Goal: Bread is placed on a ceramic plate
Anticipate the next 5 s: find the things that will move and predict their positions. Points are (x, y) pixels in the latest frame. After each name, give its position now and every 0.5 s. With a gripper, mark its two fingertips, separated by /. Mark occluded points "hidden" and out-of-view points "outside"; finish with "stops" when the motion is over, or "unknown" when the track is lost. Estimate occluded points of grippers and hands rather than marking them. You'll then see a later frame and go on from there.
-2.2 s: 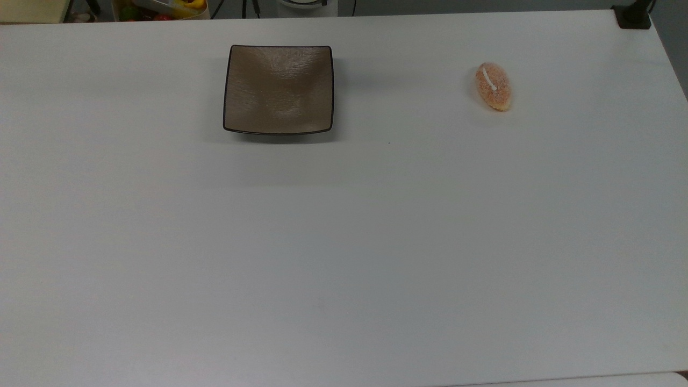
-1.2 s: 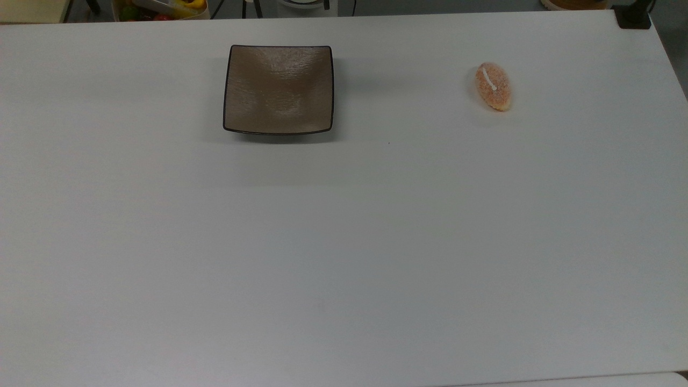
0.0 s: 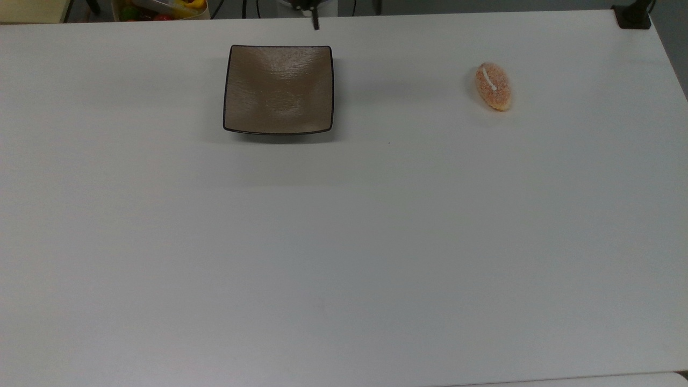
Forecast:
oval bread roll: (493, 86) (493, 86) (493, 86) (493, 86) (493, 86) (493, 86) (493, 86) (493, 86) (494, 87) (495, 85) (490, 60)
black two-finger gripper: (316, 29)/(378, 14) (378, 14)/(436, 0) (421, 16)/(475, 3) (458, 24)/(507, 7) (468, 55)/(511, 37) (472, 73)/(512, 55) (474, 82)/(515, 64) (474, 87)/(514, 70) (479, 89)/(510, 75) (484, 87)/(507, 74) (479, 60)/(503, 48)

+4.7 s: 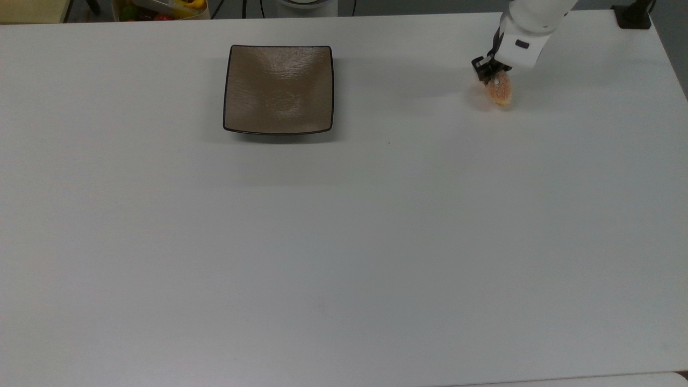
oval bread roll: (496, 83) (484, 39) (444, 9) (380, 5) (320, 19) (293, 51) (281, 78) (280, 94) stops
black two-finger gripper: (485, 84)/(509, 71) (474, 37)/(498, 26) (432, 4)/(459, 0) (366, 1)/(394, 0) (306, 11)/(333, 9) (280, 44)/(306, 41) (268, 73)/(293, 70) (267, 90)/(293, 87) (252, 87)/(301, 84) (246, 59)/(306, 54) outside

